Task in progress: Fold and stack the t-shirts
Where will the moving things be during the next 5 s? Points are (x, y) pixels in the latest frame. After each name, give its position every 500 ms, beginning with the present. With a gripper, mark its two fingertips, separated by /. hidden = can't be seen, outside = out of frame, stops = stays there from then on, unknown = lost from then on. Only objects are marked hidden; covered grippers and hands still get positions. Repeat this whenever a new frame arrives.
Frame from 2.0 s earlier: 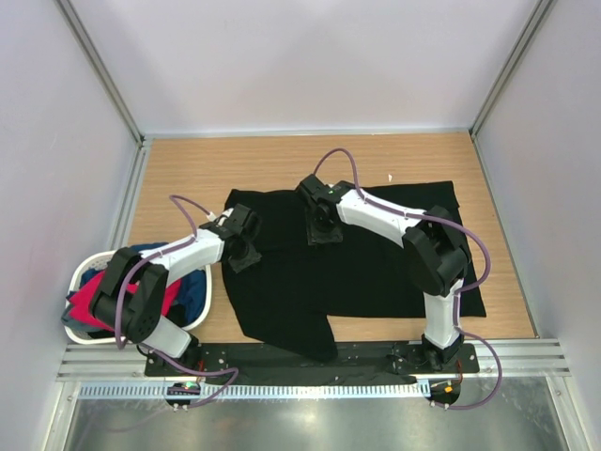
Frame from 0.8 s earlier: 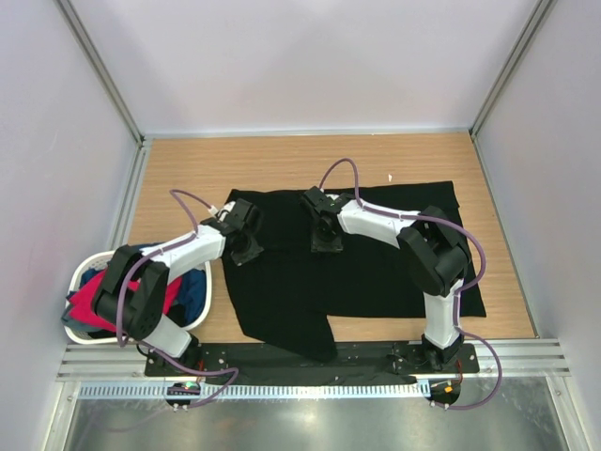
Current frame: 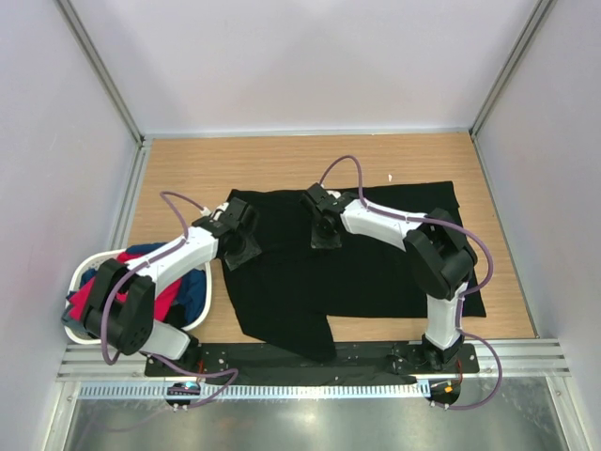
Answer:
black t-shirt: (344, 260) (344, 260) (344, 260) (344, 260) (344, 260) (344, 260) (344, 260) (343, 260) (340, 252) (333, 235) (331, 226)
robot's left gripper: (244, 264)/(256, 256) (251, 258)/(257, 255) (253, 260)/(257, 258) (255, 255)/(255, 255) (254, 263)/(254, 263) (252, 270)/(255, 269) (260, 192)/(280, 181) (259, 205)/(271, 197) (250, 195)/(258, 187) (247, 175)/(252, 166) (238, 165)/(250, 151)
robot's right gripper: (318, 251)/(319, 251) (318, 250)/(319, 250) (319, 250)/(319, 250) (319, 251)/(320, 251) (320, 251)/(321, 251) (319, 256)/(328, 256) (353, 181)/(379, 188) (417, 184)/(439, 194) (416, 184)/(436, 194) (413, 159)/(432, 170) (413, 132)/(436, 144)

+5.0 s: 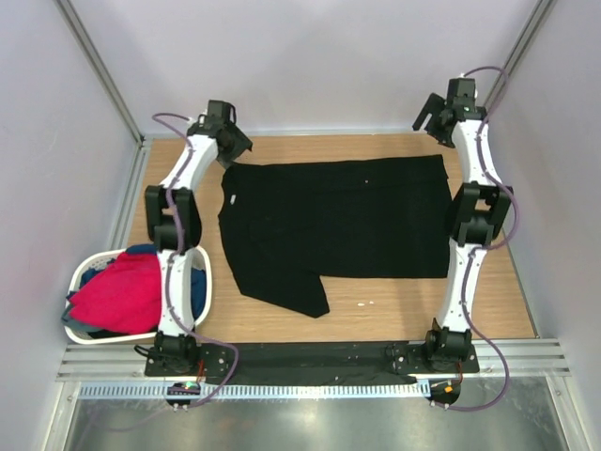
robot's left gripper: (236, 163)/(249, 149) (247, 246)/(265, 235) (236, 304)/(251, 294) (241, 299)/(253, 292) (250, 289)/(251, 289) (273, 256)/(274, 255) (256, 275)/(282, 265) (259, 288)/(276, 281) (288, 249)/(289, 249) (287, 246)/(308, 239) (258, 280)/(287, 270)
robot's right gripper: (415, 128)/(438, 140) (415, 190)/(440, 208) (350, 260)/(377, 266) (358, 263)/(383, 270) (330, 283)/(350, 283) (323, 276)/(345, 277) (333, 265)/(355, 269) (336, 269)/(357, 272) (336, 269)/(358, 272) (348, 257)/(372, 264) (347, 257)/(371, 263)

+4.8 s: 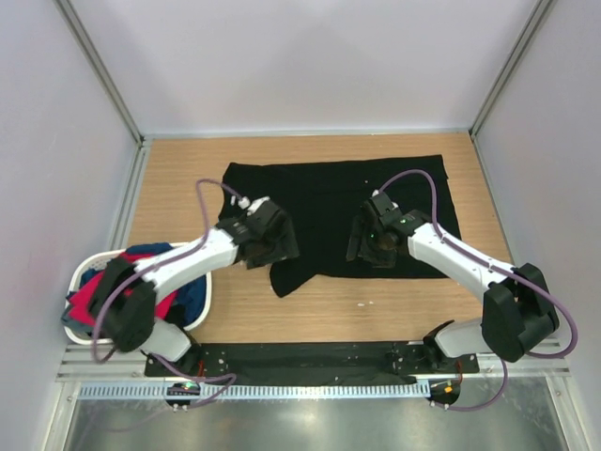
black t-shirt: (336, 221) (336, 221) (338, 219) (337, 222) (337, 222) (336, 223) (335, 224) (331, 230) stops
robot's left gripper: (266, 263)/(296, 255) (270, 285)/(281, 280) (307, 278)/(315, 276) (279, 293)/(300, 287) (264, 283)/(272, 278) (279, 279)/(280, 279) (275, 292)/(276, 291) (246, 321)/(250, 319) (231, 307)/(246, 295) (252, 251)/(263, 245) (246, 201)/(255, 196)
robot's right gripper: (348, 258)/(372, 264) (346, 258)/(370, 263) (348, 260)/(373, 265) (350, 261)/(376, 266) (351, 262)/(377, 266) (351, 263)/(377, 267) (352, 263)/(378, 267) (354, 266)/(380, 270) (359, 261)/(388, 265) (382, 235)/(411, 243) (394, 182)/(419, 191)

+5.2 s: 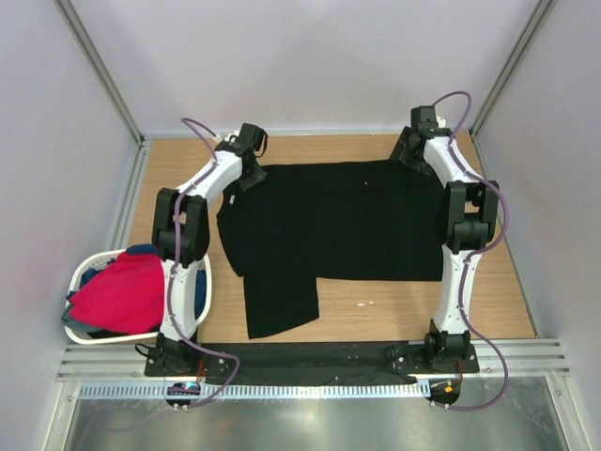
black t-shirt: (329, 232) (329, 231) (328, 223) stops
robot's left gripper: (251, 187)/(257, 184) (250, 183)/(253, 181) (251, 173)/(254, 170) (242, 167)/(256, 158) (249, 318)/(262, 310) (246, 327)/(257, 317) (246, 325)/(255, 316) (255, 320)/(255, 320) (250, 311)/(250, 311) (242, 305)/(242, 305) (249, 298)/(249, 298)
robot's right gripper: (395, 163)/(417, 172) (391, 166)/(410, 175) (393, 151)/(413, 160) (411, 123)/(440, 139) (432, 242)/(460, 264) (438, 243)/(465, 266) (439, 244)/(465, 267) (450, 253)/(473, 278) (451, 261)/(470, 282) (461, 262)/(478, 282) (463, 257)/(475, 274)

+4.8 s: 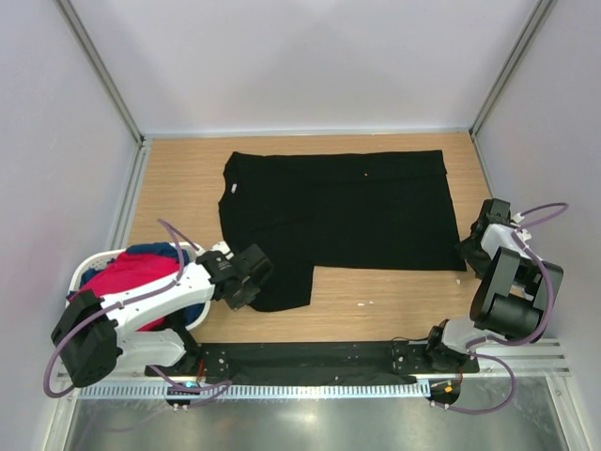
black t-shirt: (329, 220) (329, 220) (329, 220) (330, 218) (334, 209) (338, 199) (338, 194) stops
robot's left gripper: (247, 300)/(247, 300) (250, 296)/(251, 296) (250, 295)/(250, 295) (250, 282)/(250, 282) (250, 247)/(250, 247) (245, 188)/(245, 188) (249, 175)/(250, 175) (242, 175)/(242, 175) (245, 175)/(245, 175) (259, 157)/(259, 157) (265, 157)/(265, 157)
robot's right gripper: (465, 259)/(479, 277) (462, 256)/(471, 270) (462, 261)/(470, 273) (465, 264)/(466, 265) (474, 237)/(474, 238) (476, 221)/(476, 221) (463, 201)/(463, 201) (464, 197)/(465, 197) (461, 204)/(461, 205) stops

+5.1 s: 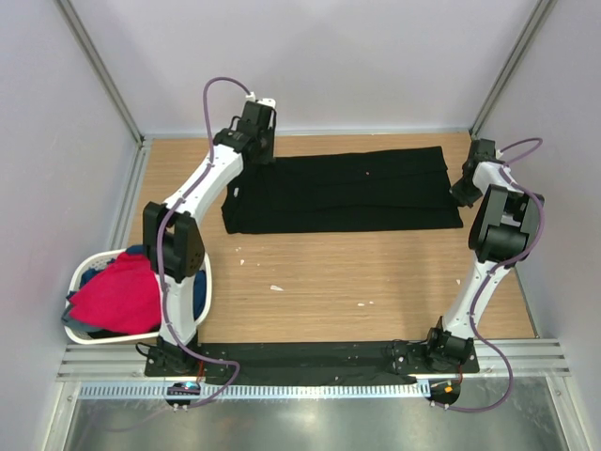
robot's left gripper: (265, 157)/(266, 157) (265, 157)/(265, 157) (253, 143)/(281, 139) (262, 205)/(277, 192) (273, 204)/(284, 194) (277, 201)/(278, 200) (286, 181)/(286, 181) (306, 174)/(306, 174) (312, 168)/(319, 162) (280, 171)/(299, 153) (273, 195)/(289, 176)
robot's right gripper: (458, 205)/(459, 205) (458, 202)/(460, 204) (451, 185)/(469, 202) (399, 175)/(421, 184) (401, 186)/(422, 195) (401, 184)/(423, 193) (401, 183)/(423, 192) (402, 181)/(423, 190) (407, 180)/(429, 189) (391, 162)/(418, 164) (389, 168)/(416, 164)

